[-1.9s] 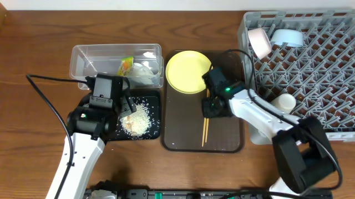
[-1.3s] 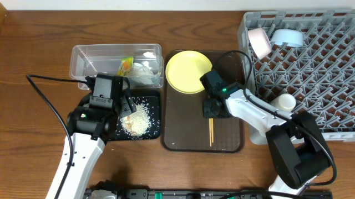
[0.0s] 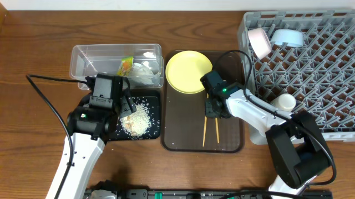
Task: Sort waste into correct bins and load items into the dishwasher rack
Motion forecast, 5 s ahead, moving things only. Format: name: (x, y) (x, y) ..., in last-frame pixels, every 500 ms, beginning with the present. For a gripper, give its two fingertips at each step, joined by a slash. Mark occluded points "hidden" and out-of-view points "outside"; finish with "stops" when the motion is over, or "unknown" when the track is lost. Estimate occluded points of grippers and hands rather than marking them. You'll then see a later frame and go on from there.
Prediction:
wooden chopstick: (215, 111) (221, 107) (244, 87) (265, 82) (262, 92) (261, 98) stops
wooden chopstick: (206, 115) (206, 115) (206, 115) (206, 115) (206, 115) (206, 115) (209, 113) (224, 105) (262, 74) (259, 92) (260, 95)
robot's right gripper: (214, 112)/(220, 112) (219, 114)/(219, 114) (247, 83)/(247, 83) (263, 81)/(263, 81) (255, 80)/(263, 80) (215, 92)/(224, 90) (204, 115)/(209, 115) (223, 106)/(223, 106) (261, 73)/(261, 73) (258, 82)/(262, 82) (239, 60)/(249, 60)

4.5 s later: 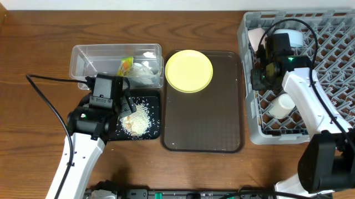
yellow plate: (189, 71) (189, 71) (191, 71) (202, 70) (240, 56) (297, 45) (285, 67) (283, 68) stops
robot's left gripper: (101, 106)/(126, 98) (101, 106)/(126, 98) (101, 106)/(126, 98) (101, 106)/(126, 98) (101, 106)/(126, 98) (101, 106)/(126, 98) (101, 106)/(126, 98) (101, 106)/(126, 98) (104, 103)/(129, 98) (113, 115)/(138, 114) (103, 126)/(130, 125)
robot's right gripper: (258, 82)/(262, 82) (239, 60)/(249, 60) (209, 76)/(219, 77) (213, 82)/(213, 82) (267, 46)/(267, 46) (333, 43)/(333, 43) (314, 58)/(314, 58) (311, 59)/(313, 59) (283, 61)/(305, 62) (277, 74)/(297, 78) (269, 97)/(299, 101)

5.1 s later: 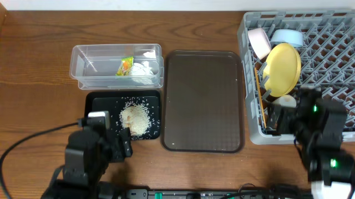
robot's left gripper: (102, 129)/(129, 128) (100, 131)/(127, 129) (100, 131)/(127, 129) (100, 131)/(127, 129) (100, 131)/(127, 130) (100, 131)/(127, 130) (100, 131)/(127, 130) (96, 121)/(123, 120) (101, 112)/(127, 112) stops
robot's right gripper: (269, 103)/(299, 108) (268, 123)/(298, 128) (270, 120)/(300, 126) (265, 111)/(296, 111) (258, 114)/(288, 113) stops

